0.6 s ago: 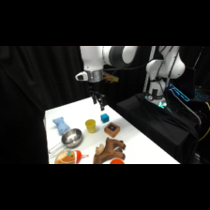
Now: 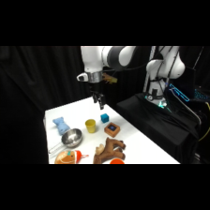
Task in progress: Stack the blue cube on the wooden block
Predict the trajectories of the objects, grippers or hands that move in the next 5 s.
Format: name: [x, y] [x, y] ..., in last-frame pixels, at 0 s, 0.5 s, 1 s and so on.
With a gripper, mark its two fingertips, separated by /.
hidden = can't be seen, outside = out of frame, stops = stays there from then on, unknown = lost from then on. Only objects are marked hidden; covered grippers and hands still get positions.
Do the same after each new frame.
blue cube: [105, 118] [105, 118] [105, 118] [105, 118] [105, 118] [105, 118] [105, 118] [105, 117] [105, 114] [107, 112] [109, 113]
gripper: [96, 102]/[102, 109] [98, 101]/[102, 107] [101, 104]/[106, 109] [103, 107]/[108, 112] [103, 110]/[108, 115] [103, 113]/[107, 119] [103, 115]/[108, 121] [104, 117]/[106, 120] [104, 113]/[107, 117] [105, 110]/[108, 113] [108, 111]/[111, 115]

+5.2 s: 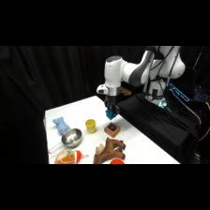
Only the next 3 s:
blue cube: [111, 114] [115, 118] [114, 120] [114, 123] [114, 125] stops
gripper: [109, 113]/[113, 116] [113, 116]/[117, 120] [113, 121]/[117, 125] [112, 124]/[116, 128] [111, 119]/[117, 127] [110, 114]/[116, 121] [107, 106]/[114, 114]

